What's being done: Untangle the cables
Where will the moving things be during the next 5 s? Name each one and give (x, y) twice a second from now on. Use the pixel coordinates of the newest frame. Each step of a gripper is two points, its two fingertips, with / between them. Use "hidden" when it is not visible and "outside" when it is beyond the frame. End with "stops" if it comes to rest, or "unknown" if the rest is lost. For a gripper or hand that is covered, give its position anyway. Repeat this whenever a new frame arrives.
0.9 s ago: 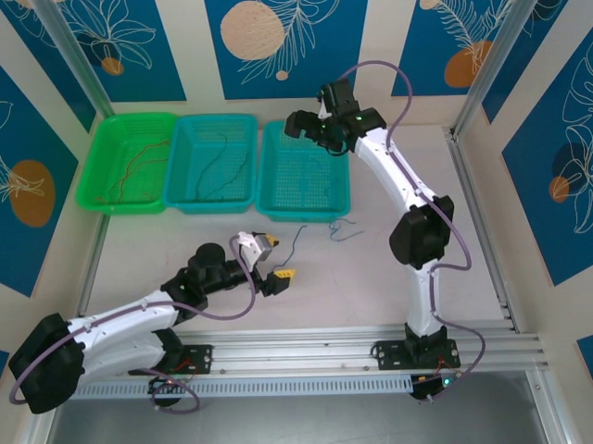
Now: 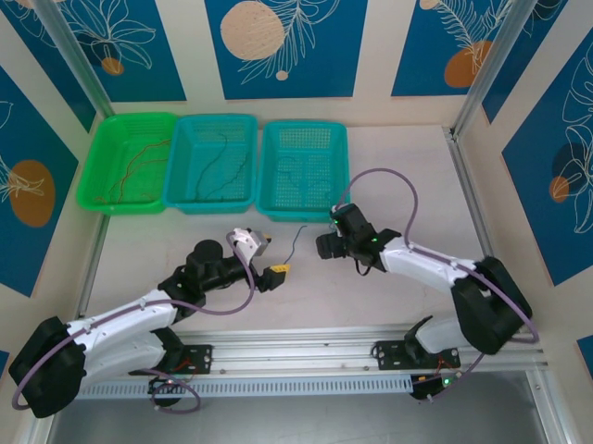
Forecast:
blue cable: hidden (329, 222) (322, 210) (317, 202) (308, 197) (296, 190) (296, 190) (298, 191) (294, 189) stops
blue cable: (281, 263) (281, 263) (281, 263) (281, 263) (281, 263) (281, 263) (281, 263) (281, 263) (281, 263) (284, 254) (288, 246)
robot's left gripper: (270, 240)/(288, 264) (270, 239)/(287, 263) (267, 230)/(286, 251) (254, 228)/(276, 243) (249, 235)/(272, 248) (256, 236)/(276, 254) (256, 236)/(276, 254) (255, 243)/(276, 259) (263, 267)/(280, 280) (276, 273)/(277, 275) (279, 254)/(279, 254)
robot's right gripper: (325, 243)/(351, 236) (334, 237)/(335, 236) (331, 173)/(331, 173) (303, 155)/(319, 157) (312, 217)/(332, 214) (313, 226)/(323, 225) (315, 205)/(315, 205) (297, 162)/(322, 163) (341, 180)/(373, 184) (346, 196)/(378, 202) (325, 212)/(352, 210)

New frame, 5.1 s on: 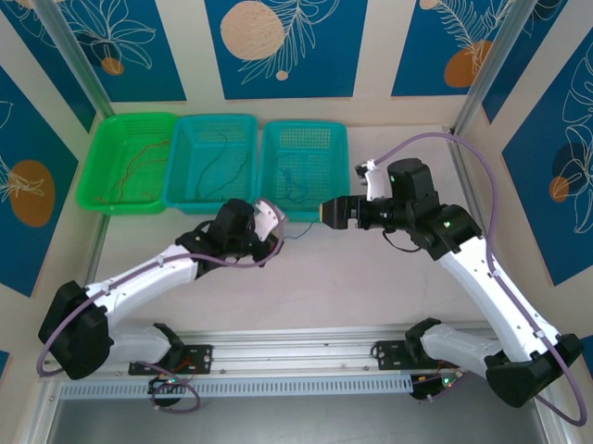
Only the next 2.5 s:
blue cable: (291, 237) (307, 173) (308, 171) (305, 188) stops
robot's left gripper: (282, 242)/(282, 242) (302, 166)/(302, 166) (294, 156)/(309, 164) (227, 196)/(258, 212) (175, 232)/(210, 238) (160, 233)/(195, 234)
robot's right gripper: (321, 211)/(347, 208) (333, 182)/(363, 182) (350, 184)/(381, 188) (373, 196)/(404, 204) (379, 209)/(410, 211) (375, 209)/(404, 209)

